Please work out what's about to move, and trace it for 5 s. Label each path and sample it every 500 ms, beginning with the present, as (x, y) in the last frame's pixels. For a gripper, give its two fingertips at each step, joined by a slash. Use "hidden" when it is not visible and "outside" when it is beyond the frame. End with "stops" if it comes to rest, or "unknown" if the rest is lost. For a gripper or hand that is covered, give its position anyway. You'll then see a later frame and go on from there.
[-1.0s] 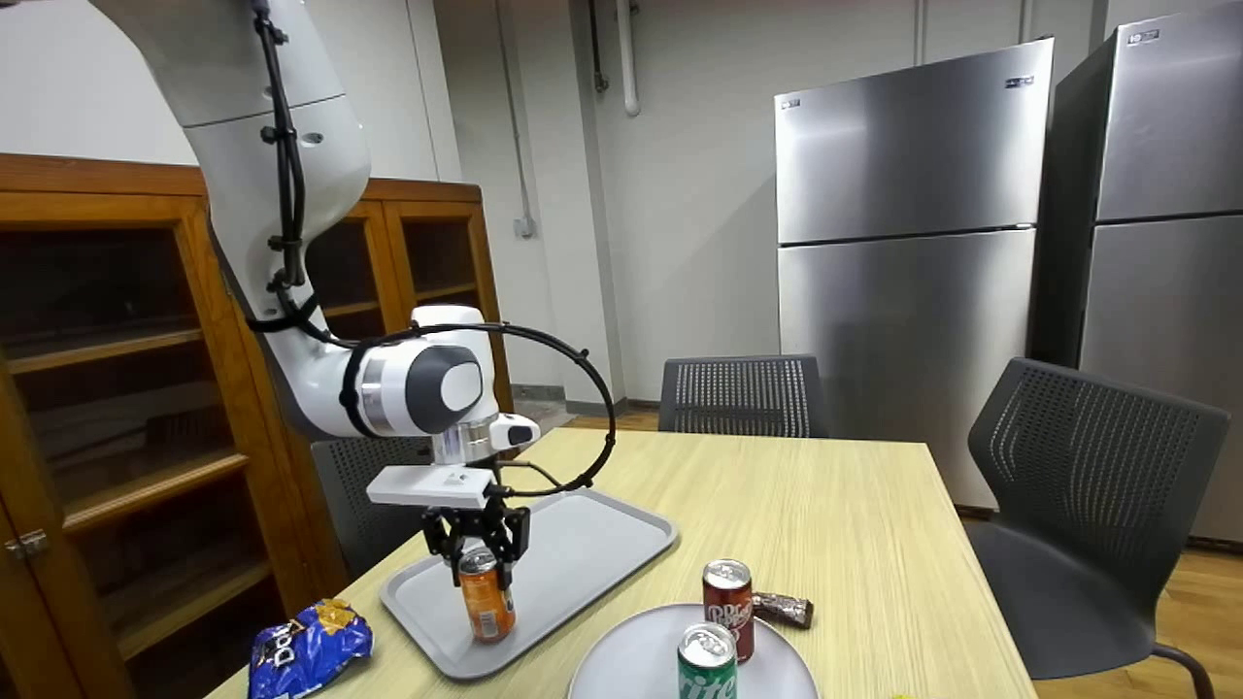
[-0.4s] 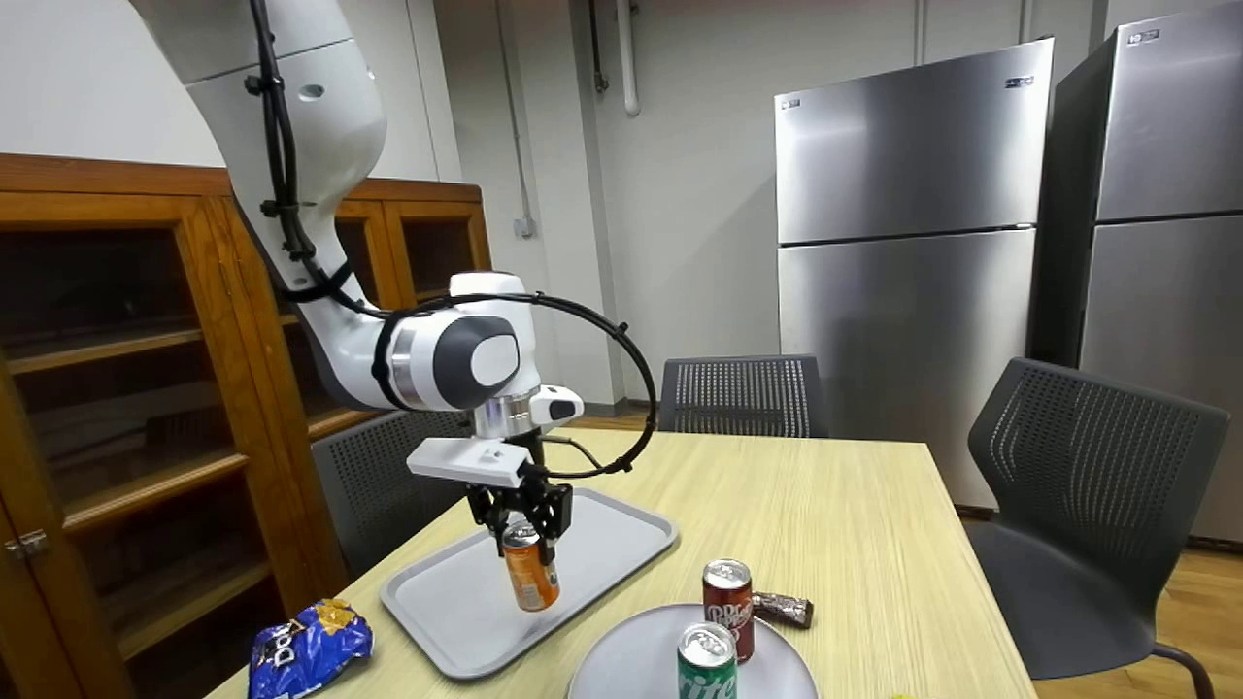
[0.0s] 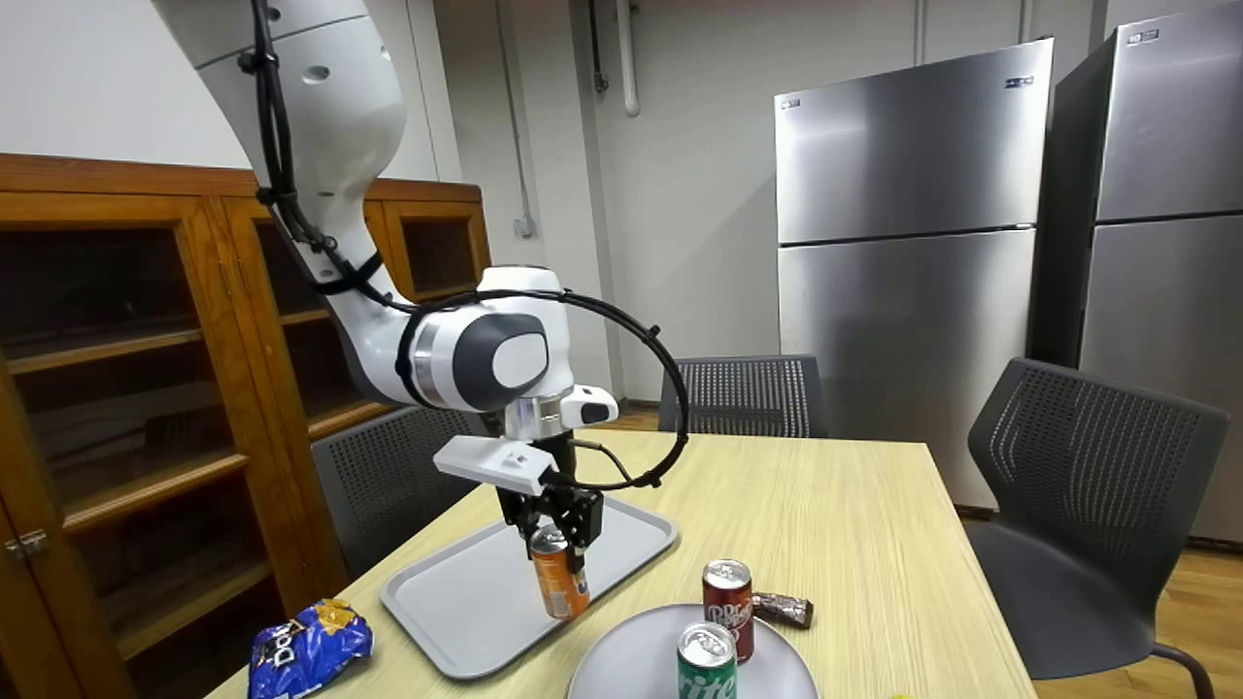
orange soda can: (559, 573) (592, 592) (604, 602) (610, 613) (618, 622) stops
gripper: (577, 567)/(538, 557) (611, 587)/(571, 573) (619, 598)/(581, 580) (623, 615)/(587, 592) (633, 620)/(599, 596) (642, 620)/(603, 593) (652, 580)/(600, 549) (643, 550)/(586, 524) (617, 539)/(552, 517) (611, 545)/(536, 531) (603, 549)/(524, 542)

